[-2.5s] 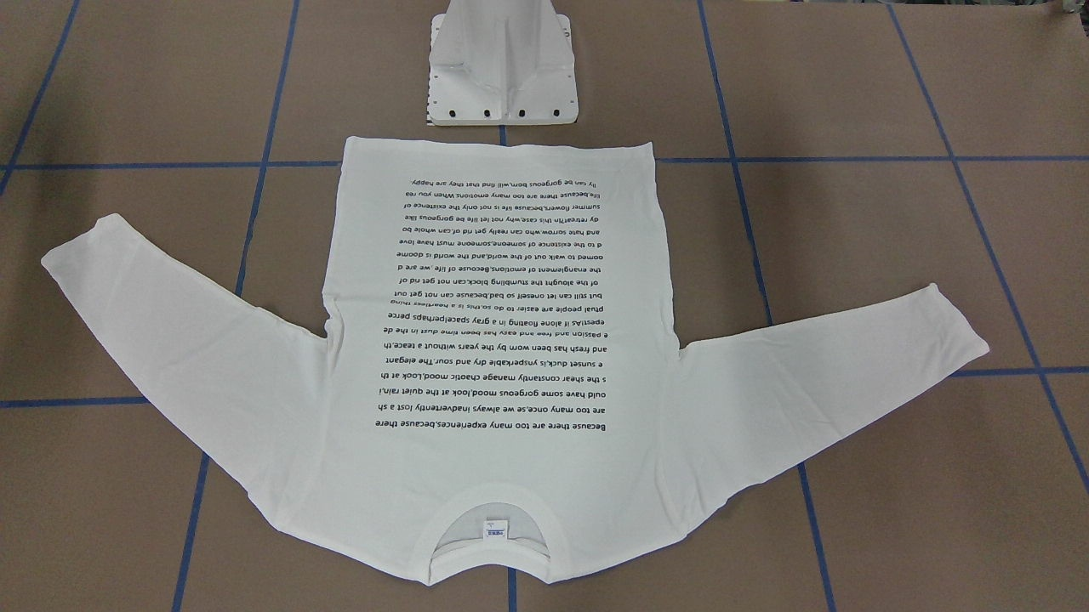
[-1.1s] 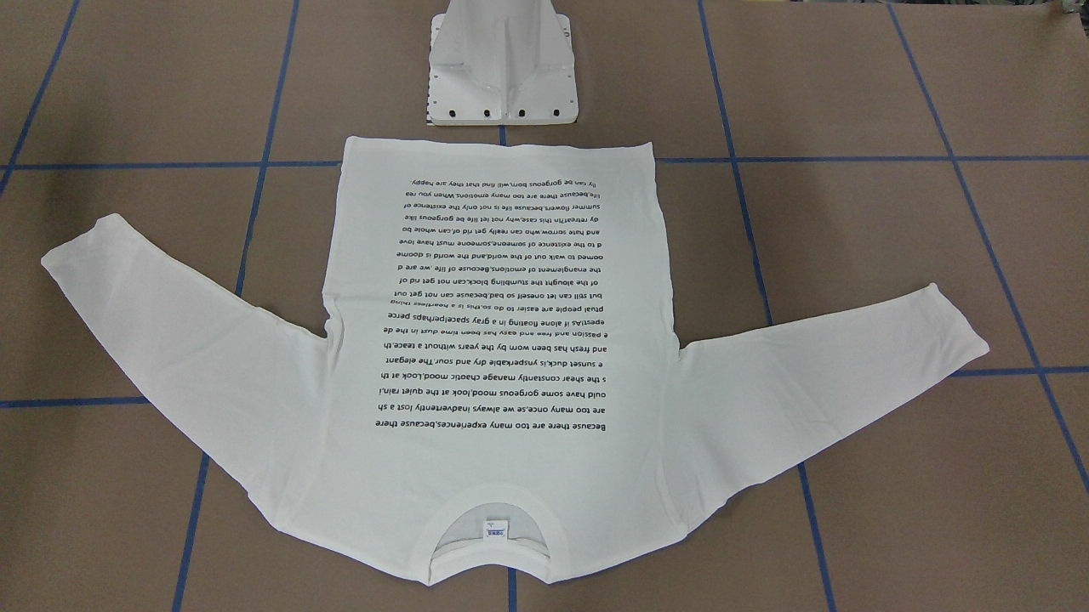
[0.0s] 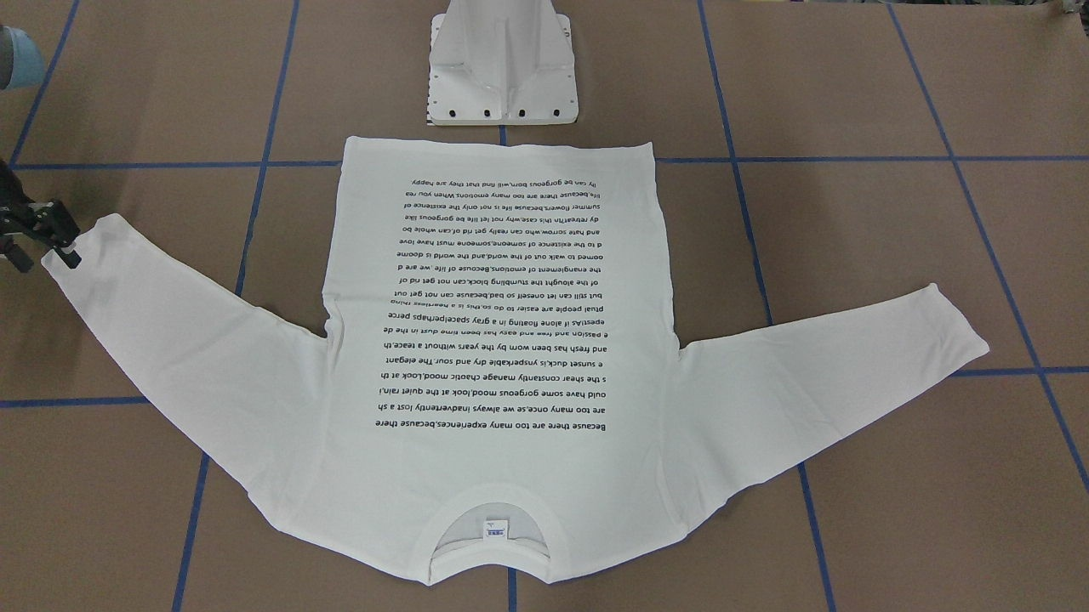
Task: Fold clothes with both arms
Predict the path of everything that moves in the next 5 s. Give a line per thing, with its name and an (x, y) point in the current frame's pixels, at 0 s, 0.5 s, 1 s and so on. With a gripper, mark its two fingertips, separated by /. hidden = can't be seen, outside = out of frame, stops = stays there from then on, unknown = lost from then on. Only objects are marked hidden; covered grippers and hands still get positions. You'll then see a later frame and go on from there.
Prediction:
white long-sleeved shirt with text: (500, 365) (500, 365) (500, 365) (500, 365) (502, 365) (503, 365) (513, 368) (525, 372) (534, 372) (542, 371) (544, 371)
robot's right gripper: (78, 266)/(31, 270) (66, 268)/(28, 271) (68, 266)/(35, 268) (69, 265)/(47, 267) (65, 260)/(64, 260) (71, 261)/(70, 261) (132, 305)/(131, 305) (240, 317)/(239, 317) (480, 395)/(479, 395) (602, 379)/(601, 379) (614, 361)/(613, 361)

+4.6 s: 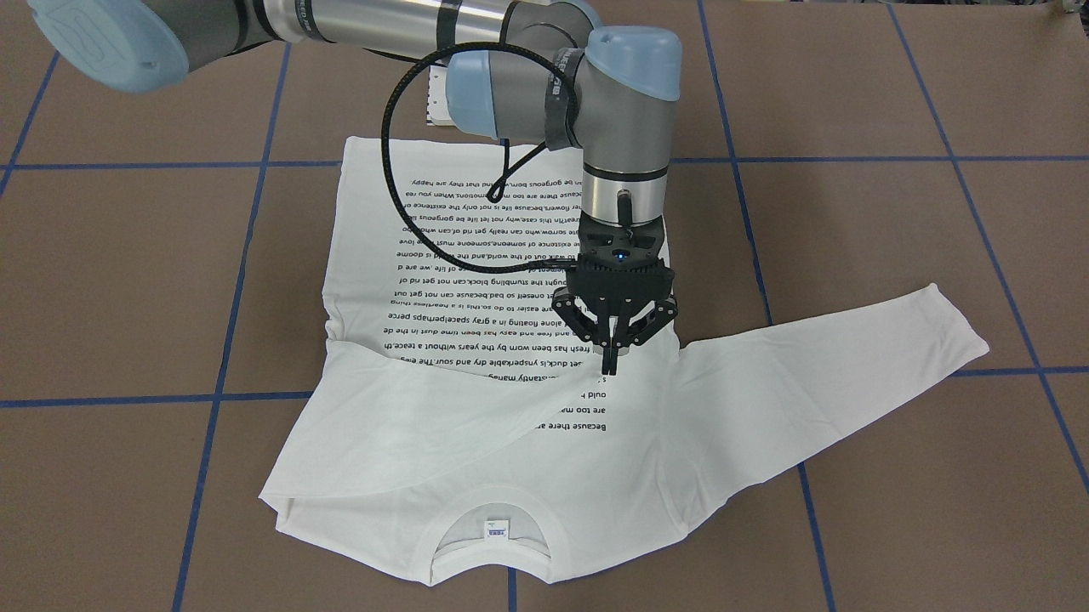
robot's left gripper: outside outside outside outside outside outside/(1028, 242) (1033, 274)/(973, 246) (994, 289)/(938, 262) (973, 303)/(921, 276) (950, 305)/(919, 289) (945, 305)/(920, 291)
robot's right gripper: (609, 372)/(608, 372) (616, 363)/(612, 363) (658, 367)/(598, 362) (635, 381)/(559, 371) (505, 386)/(425, 383) (306, 357)/(219, 369) (170, 305)/(79, 324) (137, 292)/(45, 312) stops

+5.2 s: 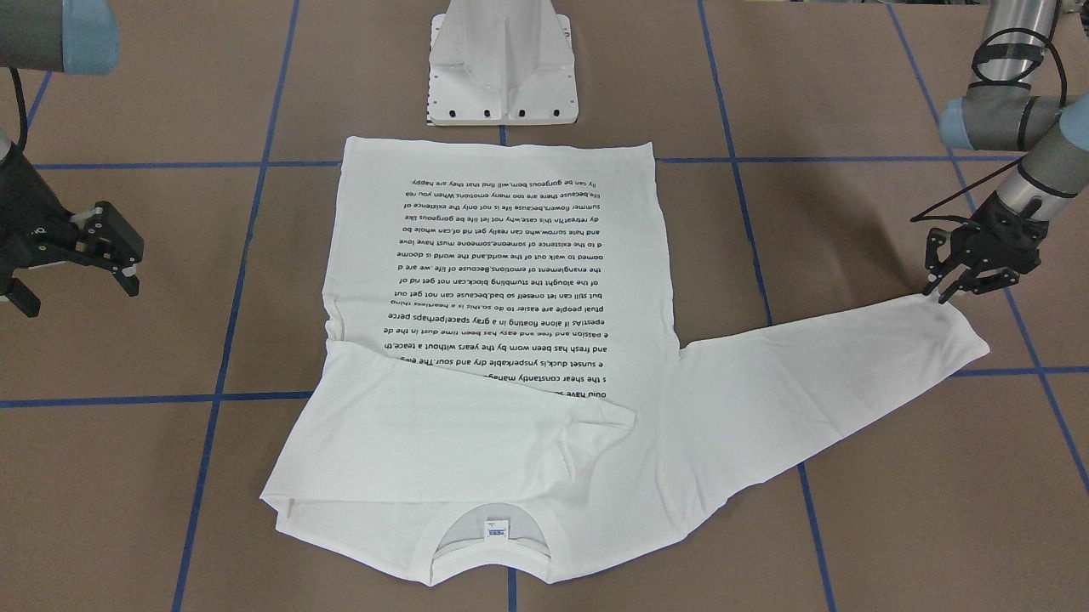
white long-sleeved shirt with text: (544, 371) (544, 371) (544, 371) (535, 372) (521, 371) (505, 369) (498, 367) stops
robot's left gripper: (941, 303)/(921, 292) (929, 297)/(928, 297) (921, 302)/(920, 301) (922, 355)/(921, 355) (864, 417)/(863, 416) (727, 419)/(726, 418) (484, 344)/(483, 343) (419, 307)/(417, 306) (445, 299)/(402, 280) (590, 320)/(527, 287) (790, 359)/(726, 315)
robot's right gripper: (134, 291)/(42, 311) (134, 292)/(42, 311) (134, 293)/(42, 312) (134, 293)/(43, 312) (135, 293)/(43, 311) (135, 294)/(44, 312) (135, 295)/(43, 313) (133, 296)/(41, 313) (144, 297)/(53, 314) (265, 318)/(182, 327) (415, 356)/(338, 361)

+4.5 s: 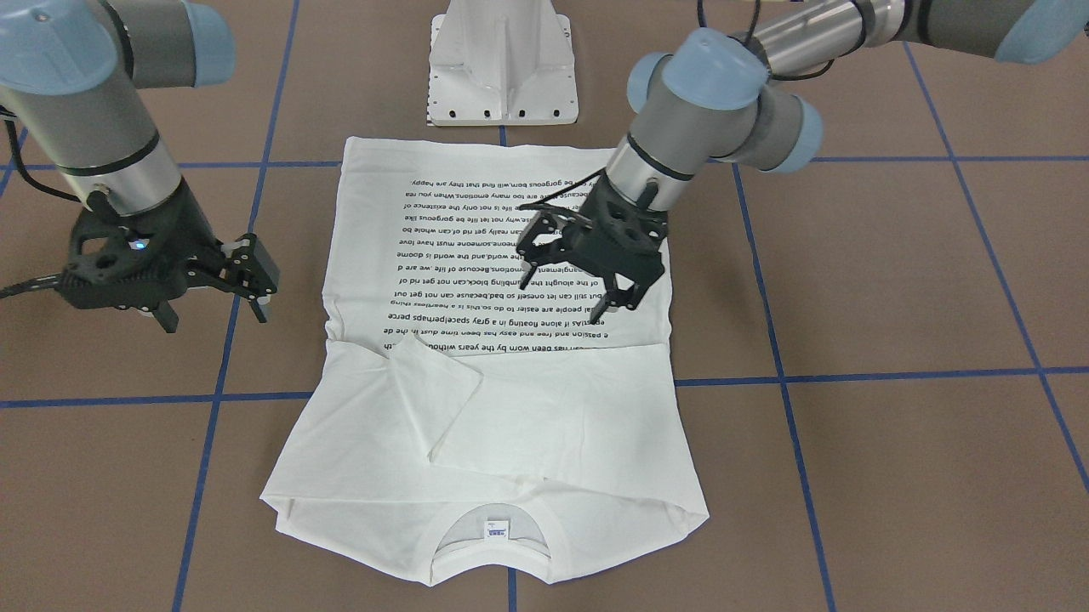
robot's left gripper: (590, 320)/(527, 287) (790, 359)/(726, 315) (853, 360)/(788, 315) (858, 357)/(793, 313) (859, 354)/(794, 310) (859, 351)/(794, 308) (860, 351)/(795, 308) (859, 351)/(794, 307) (858, 348)/(793, 304) stops
robot's right gripper: (265, 318)/(182, 327) (415, 356)/(338, 361) (490, 368)/(429, 372) (482, 372)/(427, 375) (481, 383)/(430, 385) (487, 379)/(441, 382) (480, 378)/(456, 380) (466, 377)/(464, 377) (417, 384)/(416, 384) (325, 407)/(323, 407) (315, 412)/(289, 415)

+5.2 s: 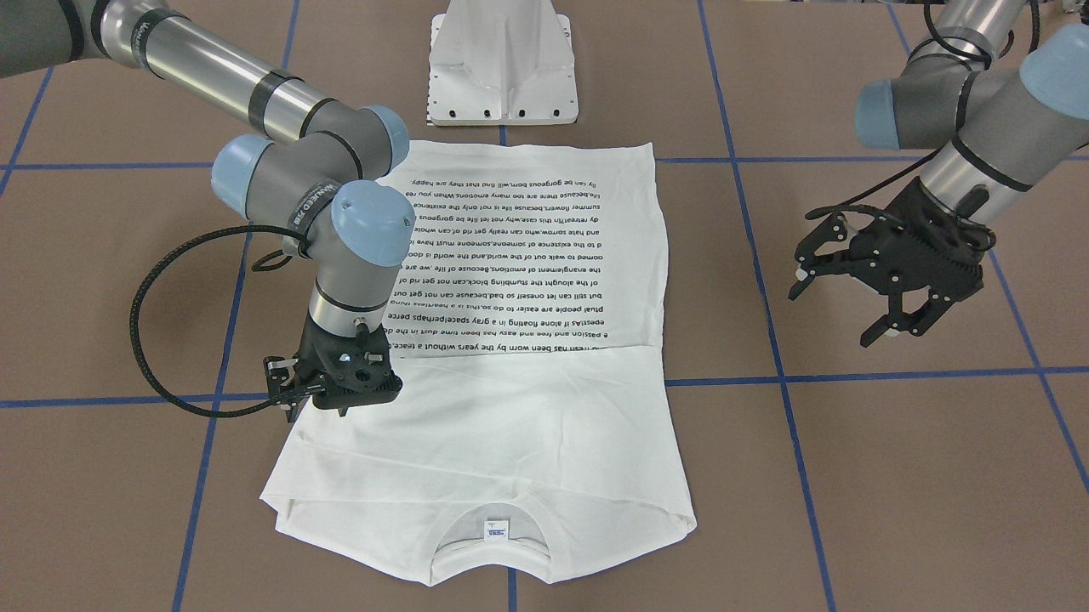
robot's left gripper: (858, 341)/(793, 298) (837, 304)/(773, 265) (762, 211)/(704, 184) (688, 151)/(638, 137) (674, 150)/(628, 143) (661, 155)/(633, 151) (644, 154)/(624, 151) (644, 155)/(627, 153) (649, 156)/(633, 154) (642, 155)/(642, 155) (634, 147)/(634, 147)
robot's right gripper: (337, 411)/(295, 417) (362, 341)/(290, 352) (342, 217)/(275, 222) (349, 147)/(288, 149) (353, 138)/(293, 140) (354, 137)/(294, 140) (354, 137)/(295, 139) (355, 136)/(296, 139) (357, 136)/(298, 138) (360, 134)/(301, 137) (376, 127)/(326, 128)

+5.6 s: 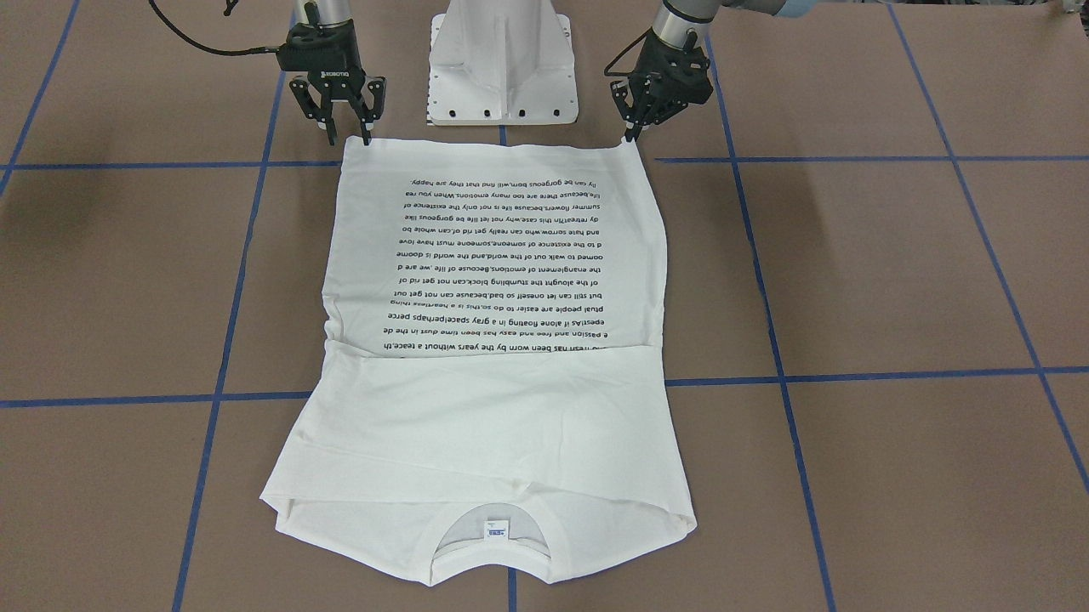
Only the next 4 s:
white long-sleeved shirt with text: (488, 364) (488, 364) (488, 364) (488, 364) (488, 363) (488, 362) (492, 327) (497, 292) (500, 292)
robot's left gripper: (629, 142)/(628, 141) (628, 141)/(627, 141) (629, 140)/(629, 140) (629, 139)/(629, 139) (629, 137)/(628, 137) (627, 135)/(627, 134) (630, 100)/(629, 100) (653, 12)/(653, 12) (655, 72)/(655, 72)
robot's right gripper: (367, 146)/(337, 146) (366, 150)/(337, 150) (365, 149)/(340, 149) (364, 149)/(342, 149) (362, 150)/(344, 149) (357, 149)/(355, 149) (338, 119)/(336, 119) (302, 55)/(300, 55) (308, 108)/(307, 108)

